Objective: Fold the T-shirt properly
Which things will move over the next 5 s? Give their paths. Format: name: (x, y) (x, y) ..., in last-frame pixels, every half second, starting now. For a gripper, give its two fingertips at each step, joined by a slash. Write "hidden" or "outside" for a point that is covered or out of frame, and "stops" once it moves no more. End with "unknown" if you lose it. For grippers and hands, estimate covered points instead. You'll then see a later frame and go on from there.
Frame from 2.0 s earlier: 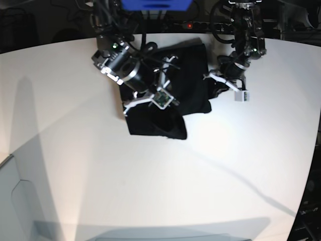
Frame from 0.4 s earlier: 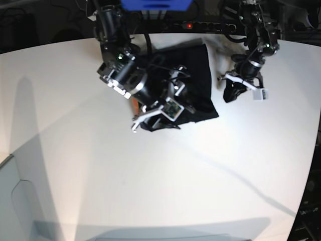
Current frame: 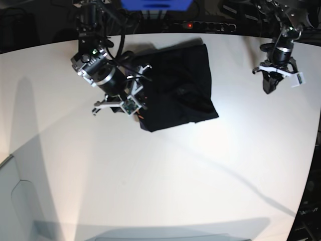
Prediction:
robot's left gripper: (265, 93)/(265, 93) (283, 85)/(283, 85) (282, 81)/(282, 81) (281, 76)/(276, 79) (281, 74)/(276, 76) (261, 73)/(247, 77) (219, 87)/(206, 88) (208, 85)/(196, 86) (200, 84)/(189, 85) (201, 87)/(191, 88) (195, 85)/(190, 86)
robot's right gripper: (146, 109)/(138, 115) (185, 67)/(185, 67) (184, 72)/(184, 72) (198, 96)/(197, 97) (214, 78)/(214, 78) (169, 126)/(168, 127) (143, 116)/(143, 116) (143, 113)/(142, 113) (141, 110)/(140, 111) stops

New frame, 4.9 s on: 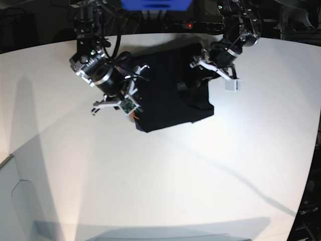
black T-shirt with orange print: (166, 87) (166, 87) (187, 84) (190, 81) (190, 81) (191, 80) (191, 80) (191, 80) (191, 80) (177, 88) (149, 93)
robot's left gripper: (197, 85)/(189, 86) (196, 85)/(195, 85) (220, 84)/(220, 84) (223, 76)/(219, 77) (234, 76)/(225, 79) (235, 76)/(226, 79) (253, 75)/(239, 79) (235, 79)/(224, 84) (225, 79)/(217, 81) (204, 92)/(202, 91) (165, 115)/(163, 112)
robot's right gripper: (141, 110)/(140, 111) (141, 110)/(140, 111) (142, 110)/(141, 111) (142, 110)/(142, 110) (172, 112)/(172, 113) (180, 103)/(179, 103) (176, 112)/(176, 112) (175, 108)/(175, 109) (174, 109)/(174, 110) (145, 122)/(144, 122) (88, 124)/(87, 124)

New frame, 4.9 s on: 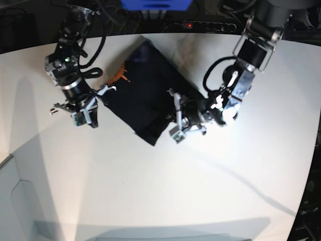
black T-shirt with orange print: (151, 92) (140, 97) (134, 99) (137, 98) stops
robot's left gripper: (170, 111)/(168, 109) (143, 120)/(143, 117) (136, 123)/(136, 117) (138, 128)/(138, 117) (145, 147)/(143, 136) (221, 162)/(214, 153) (288, 108)/(278, 105) (293, 81)/(284, 80) (301, 64)/(292, 64) (305, 49)/(296, 49) (298, 43)/(289, 43)
robot's right gripper: (97, 126)/(97, 126) (59, 115)/(59, 115) (56, 110)/(55, 111) (56, 111)/(56, 111) (62, 111)/(61, 111) (102, 99)/(101, 100) (128, 86)/(127, 86) (127, 82)/(126, 82) (111, 85)/(110, 86) (101, 90)/(101, 91) (147, 81)/(146, 81)

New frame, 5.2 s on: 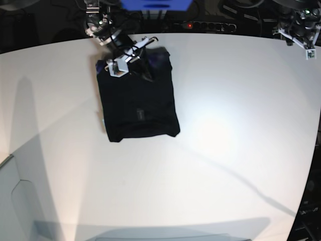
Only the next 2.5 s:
robot's left gripper: (297, 42)/(288, 42) (297, 41)/(288, 41) (286, 22)/(285, 22) (270, 12)/(270, 12) (236, 14)/(236, 14) (221, 17)/(221, 17)
robot's right gripper: (153, 79)/(152, 80) (155, 77)/(154, 77) (128, 73)/(128, 73) (110, 27)/(110, 27) (110, 12)/(109, 12) outside

